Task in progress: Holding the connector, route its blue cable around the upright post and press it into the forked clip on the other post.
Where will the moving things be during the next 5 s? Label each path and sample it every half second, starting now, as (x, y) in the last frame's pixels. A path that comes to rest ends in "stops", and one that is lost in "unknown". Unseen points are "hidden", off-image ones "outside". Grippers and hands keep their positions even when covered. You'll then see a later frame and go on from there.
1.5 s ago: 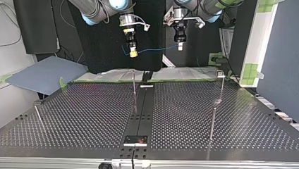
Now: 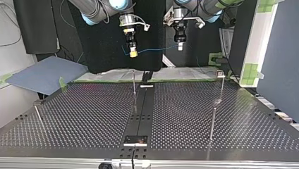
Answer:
robot's right gripper: (134, 54) (134, 54) (134, 54) (134, 54) (134, 54) (134, 54) (134, 54) (134, 54) (134, 54) (138, 49) (138, 48)

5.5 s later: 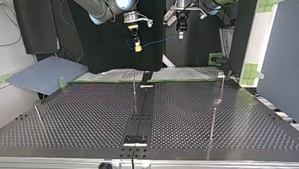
blue cable: (170, 38) (172, 40) (173, 41) (172, 53) (172, 61) (176, 66) (181, 71) (188, 78) (194, 91) (198, 104) (202, 117)
robot's left gripper: (181, 37) (182, 39) (191, 36) (195, 45) (193, 56) (199, 65) (212, 72) (224, 82) (234, 96) (245, 112) (252, 127)
robot's right gripper: (138, 48) (141, 46) (138, 46) (134, 50) (134, 61) (137, 68) (143, 73) (148, 81) (144, 93) (148, 103) (149, 114)

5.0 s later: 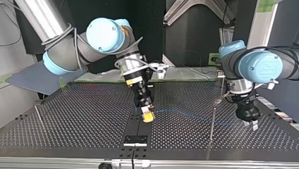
blue cable: (202, 117) (204, 121) (201, 119) (198, 118) (196, 116) (192, 110) (189, 106) (187, 102) (185, 105) (181, 107) (176, 108)
robot's left gripper: (252, 127) (256, 142) (256, 147) (248, 137) (239, 126) (231, 117) (225, 116) (221, 112) (218, 111) stops
robot's right gripper: (149, 114) (152, 109) (150, 106) (149, 103) (147, 99) (146, 95) (146, 89) (144, 82) (134, 86) (124, 89) (109, 90)

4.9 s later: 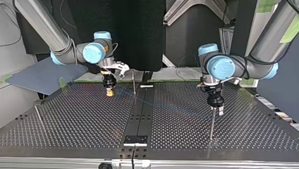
blue cable: (177, 109) (175, 107) (173, 106) (173, 102) (173, 99) (174, 96) (177, 95) (179, 91) (181, 88) (181, 87) (179, 90)
robot's left gripper: (218, 111) (217, 111) (216, 110) (216, 110) (214, 110) stops
robot's right gripper: (111, 91) (103, 83) (92, 78) (94, 69) (97, 53) (98, 48) (105, 51) (110, 53) (113, 57) stops

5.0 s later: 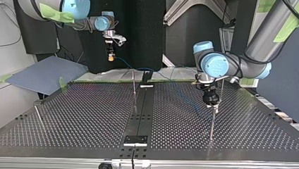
robot's left gripper: (213, 109) (213, 109) (214, 108) (214, 108) (213, 108) (211, 107) (210, 107) (211, 101) (214, 93) (225, 92) (238, 103)
robot's right gripper: (112, 58) (115, 51) (115, 48) (113, 53) (111, 58) (111, 62) (111, 59) stops

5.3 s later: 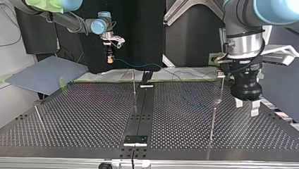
robot's left gripper: (248, 109) (241, 117) (223, 111) (217, 101) (215, 100) (222, 97) (226, 95) (225, 95) (223, 97) (214, 99) (202, 87)

